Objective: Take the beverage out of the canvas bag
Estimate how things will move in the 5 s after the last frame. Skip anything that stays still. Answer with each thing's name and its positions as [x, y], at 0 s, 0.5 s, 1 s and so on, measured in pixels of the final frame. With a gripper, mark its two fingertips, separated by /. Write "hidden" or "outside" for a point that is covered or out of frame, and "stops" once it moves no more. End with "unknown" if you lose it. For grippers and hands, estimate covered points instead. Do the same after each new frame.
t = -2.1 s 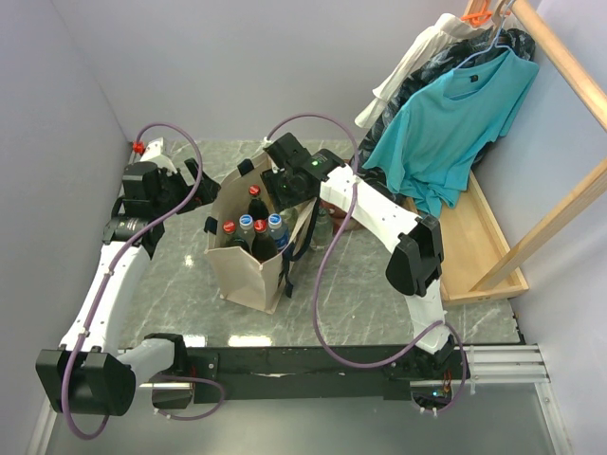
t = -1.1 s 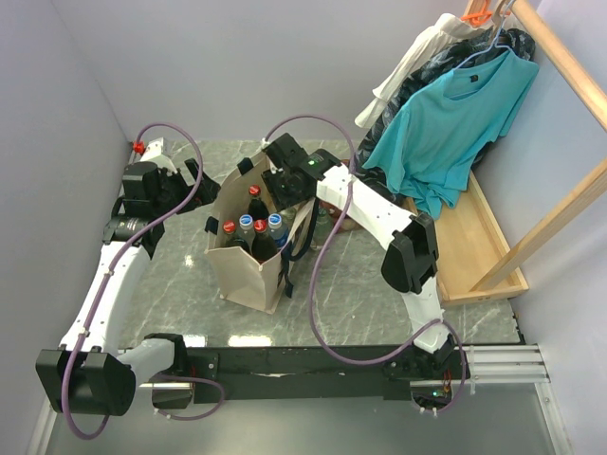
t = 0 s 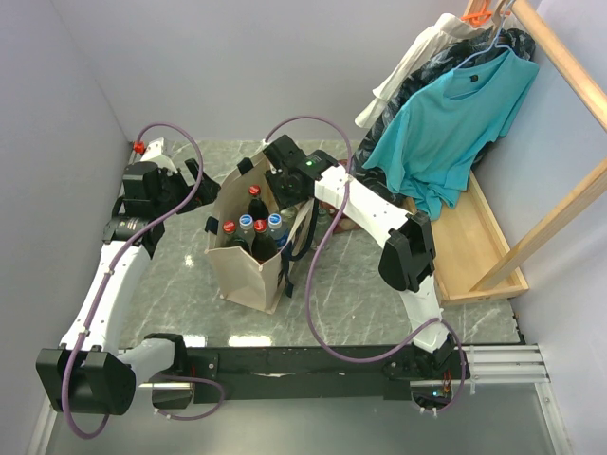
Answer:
clear glass bottle: [288, 219] [287, 215] [286, 210] [286, 201] [287, 194] [288, 187] [288, 183] [289, 178] [302, 176] [314, 173] [333, 183]
robot's left gripper: [190, 194]/[218, 185] [190, 194]/[219, 185] [190, 194]/[219, 185] [190, 194]/[218, 186] [187, 194]/[216, 185] [183, 192]/[212, 182] [180, 192]/[209, 181] [177, 195]/[206, 184] [174, 197]/[204, 186] stops
robot's right gripper: [282, 207]/[291, 203] [282, 201]/[291, 197] [281, 194]/[290, 190] [282, 186]/[290, 183] [284, 178]/[293, 174] [287, 170]/[296, 166] [284, 168]/[294, 164] [285, 161]/[295, 156] [293, 155]/[304, 149] [309, 152]/[320, 147] [330, 161]/[342, 156]

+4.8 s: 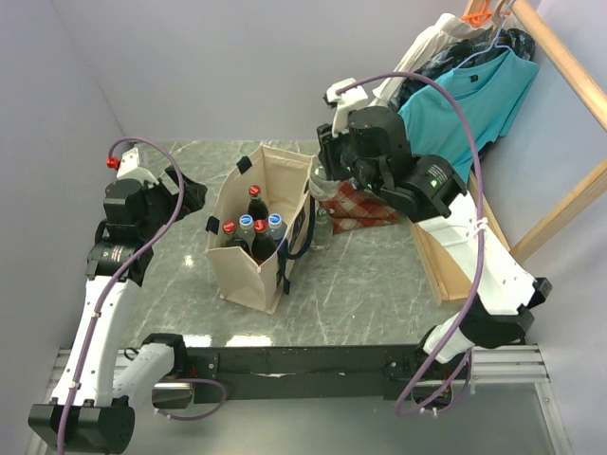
clear glass bottle: [325, 176] [342, 190] [353, 200] [358, 208] [356, 216] [352, 222] [348, 223] stops
robot's left gripper: [175, 199]/[204, 186] [177, 203]/[206, 190] [178, 204]/[207, 192] [180, 206]/[207, 193] [180, 206]/[208, 193] [180, 207]/[208, 194] stops
robot's right gripper: [321, 154]/[332, 150] [338, 170]/[350, 165] [354, 179]/[365, 176] [356, 191]/[366, 189] [354, 200]/[364, 198] [352, 207]/[362, 206] [348, 210]/[358, 209] [345, 208]/[354, 207] [343, 209]/[353, 208] stops

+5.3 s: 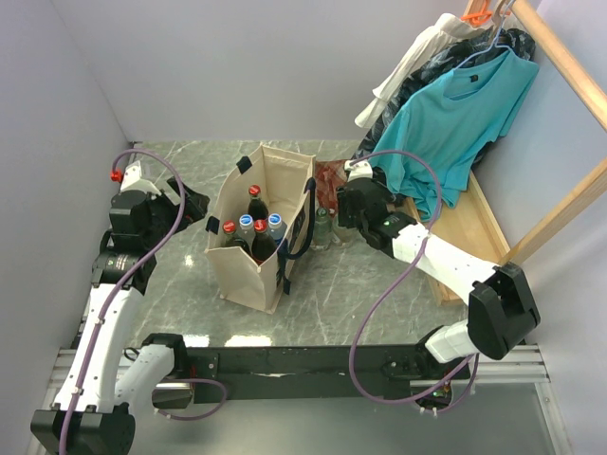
robot's right gripper: [341, 211]/[350, 210] [340, 210]/[349, 209] [336, 205]/[350, 203] [340, 193]/[358, 191] [338, 170]/[361, 166] [307, 173]/[329, 163] [286, 194]/[306, 182] [277, 210]/[295, 197] [260, 198]/[278, 185] [248, 197]/[266, 183] [243, 199]/[260, 186]

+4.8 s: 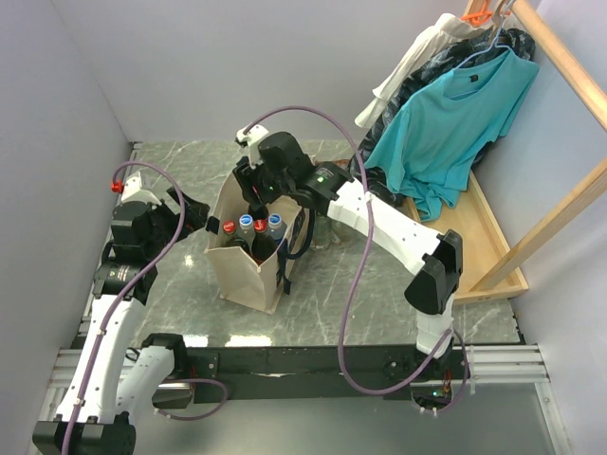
cola bottle with red cap: [258, 212] [258, 212] [258, 212] [258, 212] [258, 212] [258, 212] [258, 212] [258, 212] [259, 211] [260, 207] [262, 199]
robot's right gripper: [244, 198]/[262, 184] [240, 200]/[257, 187] [242, 200]/[258, 188] [240, 197]/[256, 186] [242, 199]/[257, 188] [249, 197]/[260, 189] [250, 197]/[258, 191] [249, 196]/[257, 190] [250, 195]/[258, 190] [249, 188]/[258, 182] [249, 176]/[257, 170]

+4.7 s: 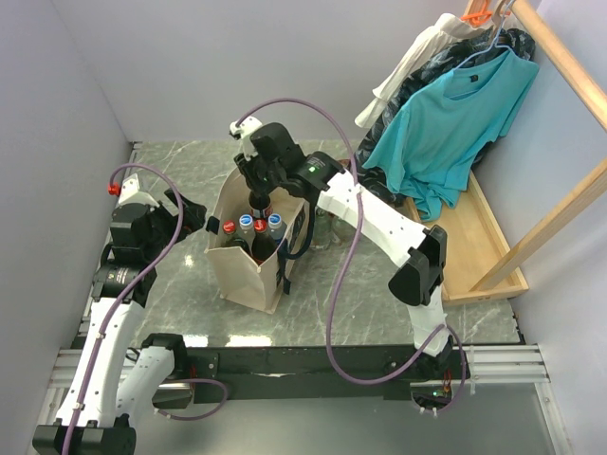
cola bottle with red cap: [260, 203] [263, 196] [270, 189] [278, 183] [287, 176] [303, 171] [321, 175] [340, 194] [344, 216] [337, 234] [331, 241]
robot's right gripper: [249, 183]/[258, 177] [250, 172]/[258, 166] [258, 156]/[267, 149] [262, 150]/[272, 143] [277, 142]/[287, 135] [290, 132]/[301, 125] [313, 131]/[325, 125] [332, 155]/[344, 149] [337, 178]/[348, 173] [331, 199]/[341, 195] [327, 210]/[337, 206]

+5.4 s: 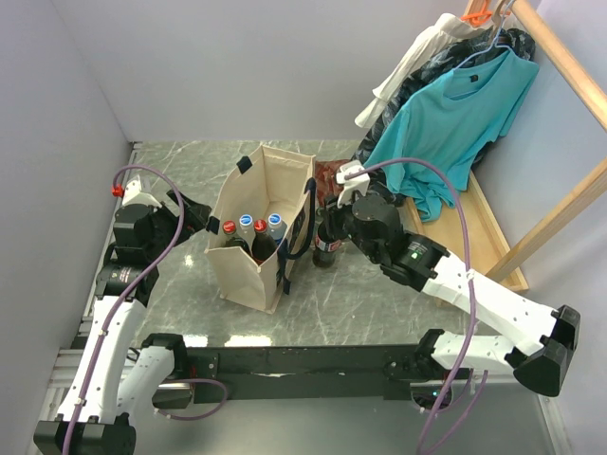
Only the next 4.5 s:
cola bottle with red cap: [326, 244] [322, 248] [316, 244] [312, 243] stops
robot's right gripper: [322, 209]/[332, 205] [316, 219]/[325, 214] [308, 216]/[317, 211] [303, 216]/[312, 211] [299, 215]/[308, 209] [299, 214]/[307, 209] [293, 207]/[309, 199] [295, 204]/[311, 196] [286, 169]/[304, 159] [269, 184]/[284, 173]

